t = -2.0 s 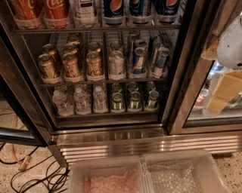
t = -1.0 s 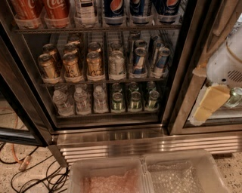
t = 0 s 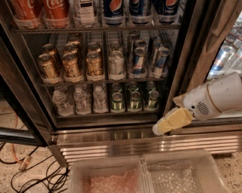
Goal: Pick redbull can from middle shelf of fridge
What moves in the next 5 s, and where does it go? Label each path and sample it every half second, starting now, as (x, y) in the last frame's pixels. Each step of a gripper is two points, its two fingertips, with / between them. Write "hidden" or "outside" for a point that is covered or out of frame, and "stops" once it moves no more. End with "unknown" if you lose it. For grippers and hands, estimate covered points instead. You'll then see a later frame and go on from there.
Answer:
robot gripper with yellow fingers: (155, 132)/(174, 100) (152, 130)/(172, 100) (144, 130)/(167, 104) (136, 125)/(164, 102) (131, 120)/(165, 101) (131, 112)/(167, 97) (129, 112)/(165, 96) (122, 107)/(159, 93) (116, 102)/(154, 90) (115, 97)/(155, 88) (120, 91)/(163, 86)

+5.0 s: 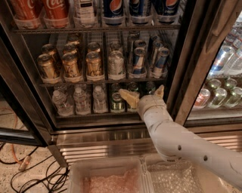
robot gripper with yellow fingers: (120, 91)/(163, 86) (124, 89)/(167, 86) (123, 88)/(166, 86) (122, 87)/(165, 84) (127, 83)/(165, 81) (131, 80)/(165, 78) (134, 78)/(167, 77) (138, 75)/(166, 74) (139, 71)/(166, 71) (142, 69)/(167, 69) (145, 67)/(168, 68)

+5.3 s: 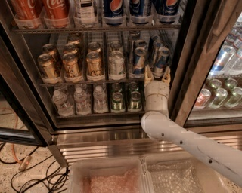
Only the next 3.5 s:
blue and silver Red Bull can: (161, 62) (160, 62) (160, 61) (159, 61) (159, 61) (158, 56) (159, 53) (164, 57)
robot gripper with yellow fingers: (147, 65)/(168, 67) (149, 63)/(168, 64) (152, 61)/(167, 62) (151, 61)/(167, 62) (151, 60)/(167, 61) (150, 54)/(166, 56) (150, 51)/(168, 53) (155, 55)/(173, 57)

